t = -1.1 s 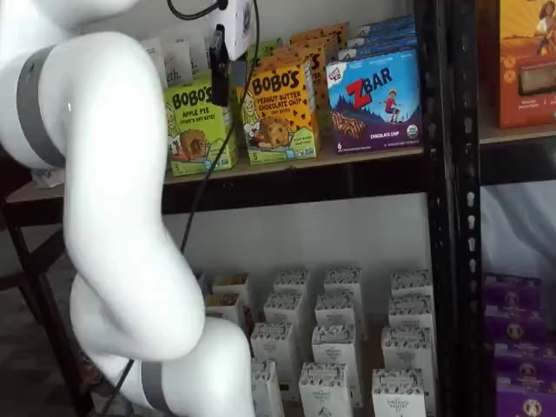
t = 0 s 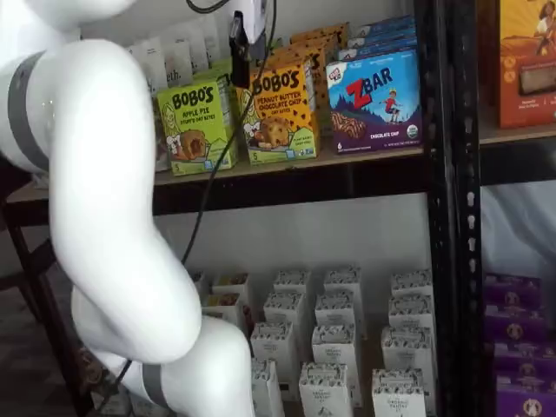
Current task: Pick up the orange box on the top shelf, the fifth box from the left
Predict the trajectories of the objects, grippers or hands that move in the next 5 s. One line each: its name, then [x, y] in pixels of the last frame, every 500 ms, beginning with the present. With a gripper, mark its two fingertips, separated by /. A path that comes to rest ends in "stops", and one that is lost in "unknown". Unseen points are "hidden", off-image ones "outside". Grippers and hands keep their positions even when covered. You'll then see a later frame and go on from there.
gripper: [247, 82]/[261, 56] [274, 62]/[285, 29] [271, 60]/[283, 36] [275, 66]/[286, 41] [273, 67]/[285, 47] [287, 70]/[297, 48] [299, 76]/[308, 54] [298, 85]/[306, 64] [295, 91]/[304, 71] [293, 94]/[302, 75] [292, 95]/[299, 81]

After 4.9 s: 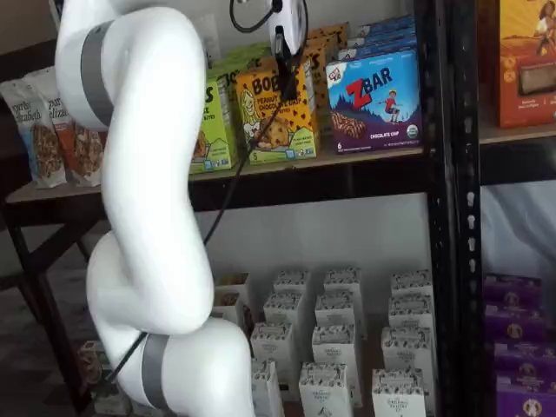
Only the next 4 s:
orange Bobo's peanut butter chocolate chip box: [278, 112] [278, 112] [278, 112] [278, 112] [278, 112] [277, 112] [275, 113] [262, 105] [254, 108]
gripper: [292, 95]/[300, 80] [291, 95]/[298, 83] [291, 95]/[297, 83] [290, 94]/[297, 82] [290, 94]/[296, 81] [290, 93]/[294, 84] [287, 93]/[291, 86] [276, 85]/[280, 77] [265, 87]/[270, 79]

